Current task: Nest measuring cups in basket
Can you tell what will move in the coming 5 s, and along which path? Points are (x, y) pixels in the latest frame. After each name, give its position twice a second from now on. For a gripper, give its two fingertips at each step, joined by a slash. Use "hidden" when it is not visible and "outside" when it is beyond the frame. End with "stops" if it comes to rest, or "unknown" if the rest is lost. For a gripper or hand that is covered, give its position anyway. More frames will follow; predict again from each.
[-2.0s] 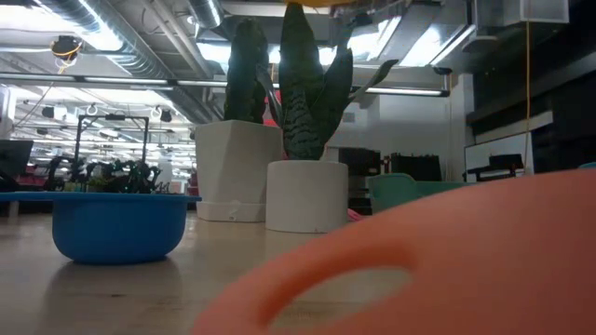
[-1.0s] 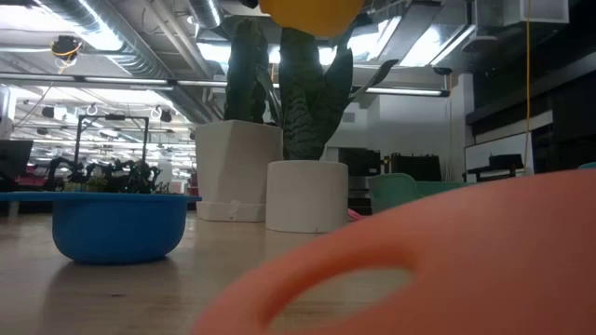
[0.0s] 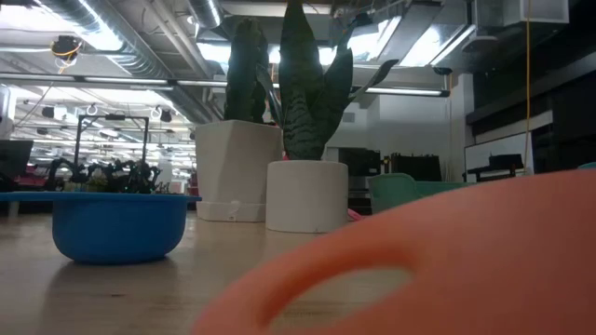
yellow measuring cup: hidden hidden hidden (456, 39) (455, 39) (453, 39) (450, 40) (449, 39) (460, 36) (465, 34) (469, 36)
robot's left gripper: outside outside (475, 20)/(475, 20) (419, 52)/(419, 52) (418, 54)/(418, 54) (418, 56)/(418, 56) (420, 60)/(420, 60) (419, 61)/(419, 62) (429, 48)/(429, 49) (434, 46)/(433, 47) (440, 38)/(435, 44)
robot's right gripper: outside outside outside outside outside outside/(439, 29) (430, 16)/(432, 46) (446, 23)/(446, 53) (474, 19)/(472, 51) (493, 8)/(490, 43) (498, 28)/(497, 44)

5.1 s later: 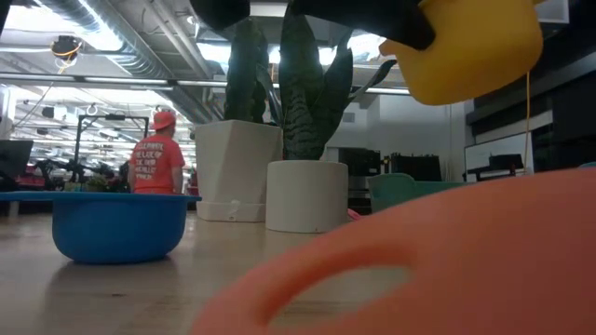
yellow measuring cup: (470, 37) (474, 40) (479, 38) (552, 42) hidden hidden hidden (594, 157) (594, 191) stops
robot's left gripper: (441, 36)/(436, 42) (446, 30)/(440, 37) (453, 18)/(446, 26) (446, 15)/(441, 23) (445, 13)/(442, 20) (446, 13)/(443, 20) (447, 13)/(444, 20) (447, 13)/(444, 20) (446, 14)/(444, 20) outside (466, 31)/(468, 22)
robot's right gripper: (497, 29)/(496, 44) (493, 42)/(493, 44) (493, 45)/(493, 45) (563, 49)/(563, 49) outside outside outside outside outside outside outside

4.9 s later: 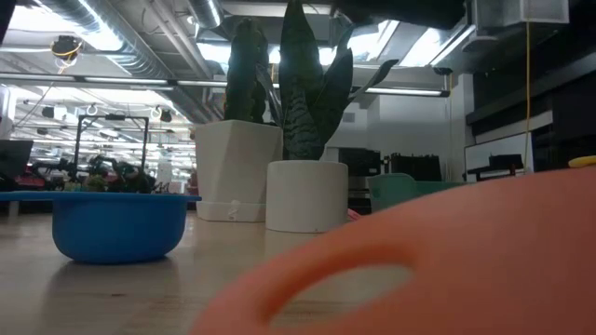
robot's left gripper: (463, 21)/(464, 12) (562, 152)/(572, 149) outside outside outside outside (583, 148)/(594, 144) (569, 151)/(580, 149) stops

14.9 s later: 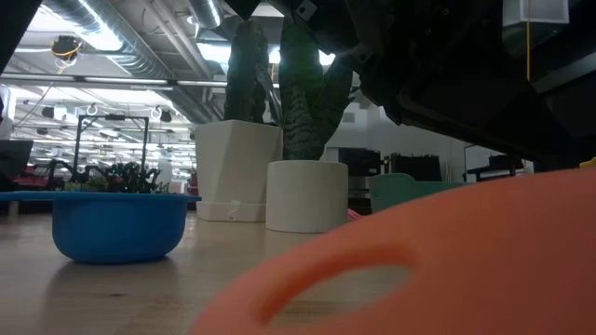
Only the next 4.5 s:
robot's left gripper: (559, 154)/(571, 153) (559, 154)/(571, 153) (559, 154)/(571, 153) (559, 154)/(571, 153) (559, 154)/(571, 153) (559, 154)/(571, 153) (546, 113)/(556, 109) (524, 60)/(531, 54) stops

